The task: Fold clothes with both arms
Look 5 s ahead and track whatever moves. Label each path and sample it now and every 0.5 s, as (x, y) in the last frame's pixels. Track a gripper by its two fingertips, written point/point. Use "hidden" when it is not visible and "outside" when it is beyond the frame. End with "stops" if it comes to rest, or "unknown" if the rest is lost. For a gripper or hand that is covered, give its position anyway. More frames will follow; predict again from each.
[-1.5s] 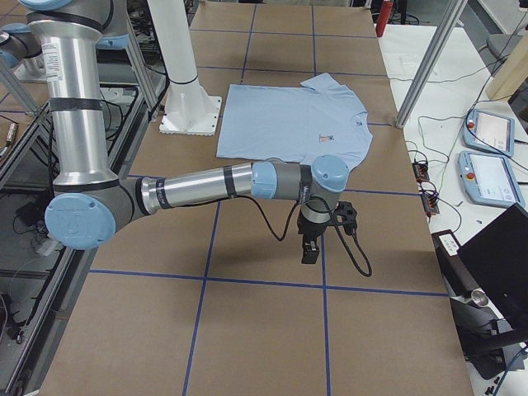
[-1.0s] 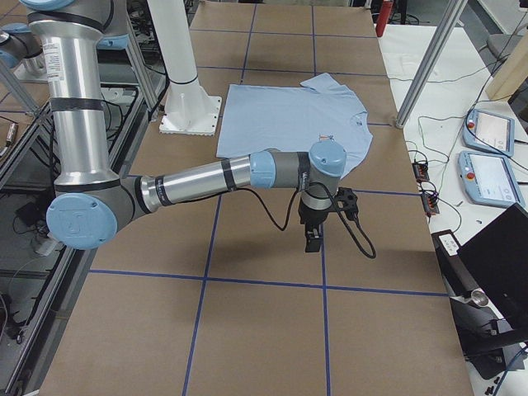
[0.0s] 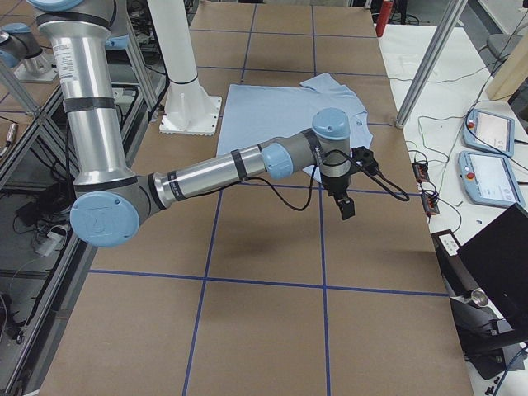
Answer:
robot's right gripper: (334, 195)/(347, 217) (347, 174)/(354, 196) (349, 163)/(352, 180) (339, 171)/(340, 182) (332, 178)/(334, 187) (331, 182)/(332, 190) (331, 185)/(331, 185) (333, 176)/(333, 176) (336, 152)/(336, 153) (333, 131)/(333, 131) (332, 128)/(332, 128)

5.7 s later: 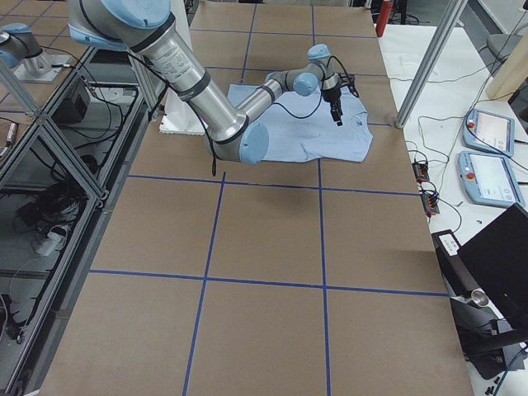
robot's left gripper: outside/(330, 7) (330, 34)/(329, 39) (327, 64)/(328, 68) (327, 72)/(328, 75) (326, 74)/(327, 78) stops
robot's right gripper: (348, 113)/(349, 125) (369, 123)/(375, 140) (373, 132)/(379, 150) stops

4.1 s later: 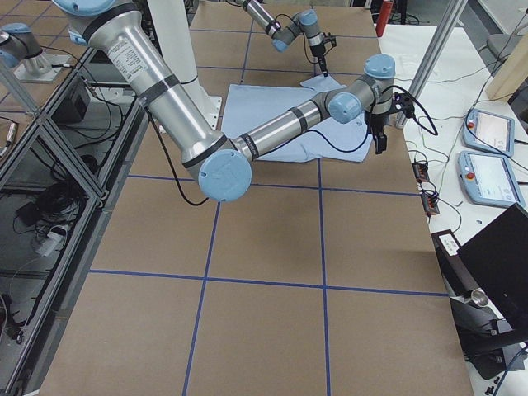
robot's left gripper: (326, 74)/(326, 78) (326, 75)/(326, 78) (327, 77)/(327, 77) (327, 80)/(327, 80) (325, 92)/(325, 92) (327, 96)/(328, 97) (326, 87)/(325, 94) (317, 75)/(313, 83) (303, 71)/(301, 77) (276, 76)/(276, 81) (253, 83)/(254, 88)
robot's right gripper: (371, 134)/(378, 153) (372, 134)/(378, 153) (372, 135)/(378, 154) (371, 135)/(378, 154) (371, 135)/(378, 154) (369, 136)/(376, 155) (362, 144)/(367, 163) (344, 138)/(346, 157) (304, 120)/(304, 137) (264, 124)/(260, 140) (239, 133)/(234, 145)

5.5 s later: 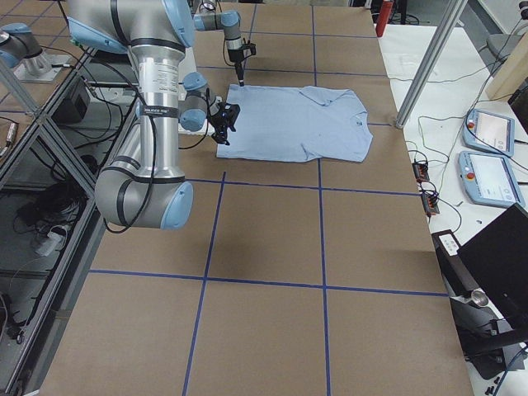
robot's right gripper: (234, 132)/(228, 145) (234, 131)/(228, 144) (234, 130)/(228, 143) (234, 130)/(228, 143) (234, 130)/(228, 143) (234, 130)/(228, 143) (229, 137)/(224, 146) (226, 147)/(220, 155) stops

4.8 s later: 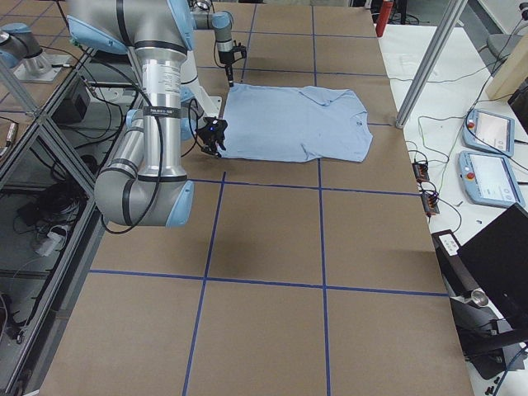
light blue t-shirt: (295, 124) (295, 124) (295, 124) (295, 124) (295, 124) (295, 124) (292, 121) (286, 117) (280, 112) (290, 115) (299, 118)
robot's left gripper: (232, 88)/(232, 88) (232, 87)/(232, 87) (231, 87)/(231, 87) (231, 87)/(231, 87) (231, 87)/(231, 87) (231, 87)/(231, 87) (231, 87)/(231, 87) (229, 75)/(229, 75) (223, 45)/(223, 45) (255, 42)/(255, 42) (294, 48)/(294, 49)
robot's right gripper: (224, 151)/(220, 157) (223, 154)/(223, 154) (222, 155)/(222, 156) (225, 147)/(218, 156) (224, 148)/(217, 158) (223, 151)/(219, 157) (223, 153)/(223, 154) (222, 137)/(222, 138) (218, 116)/(218, 116) (247, 106)/(247, 107) (286, 113)/(286, 114)

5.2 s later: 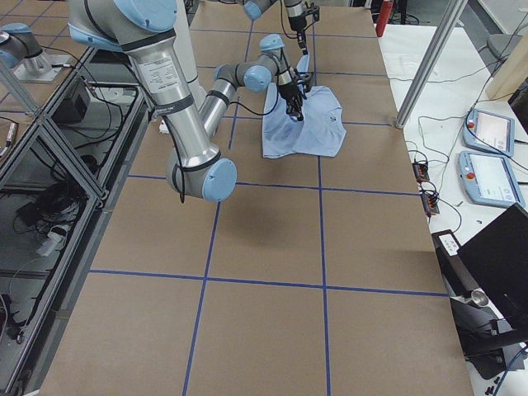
light blue t-shirt: (302, 119) (304, 120) (305, 120) (306, 120) (306, 120) (306, 120) (306, 120) (306, 120) (307, 117) (309, 108) (310, 100)
robot's left gripper: (306, 55)/(306, 56) (324, 73)/(324, 73) (331, 81)/(331, 81) (333, 80)/(332, 83) (318, 65)/(314, 73) (294, 69)/(290, 76) (285, 78)/(283, 84) (281, 83)/(279, 88) (280, 87)/(280, 87) (288, 77)/(288, 77) (323, 61)/(323, 61)
robot's right gripper: (301, 121)/(301, 121) (325, 141)/(325, 141) (330, 149)/(330, 149) (331, 147)/(330, 149) (330, 129)/(329, 142) (325, 121)/(324, 135) (323, 118)/(323, 132) stops

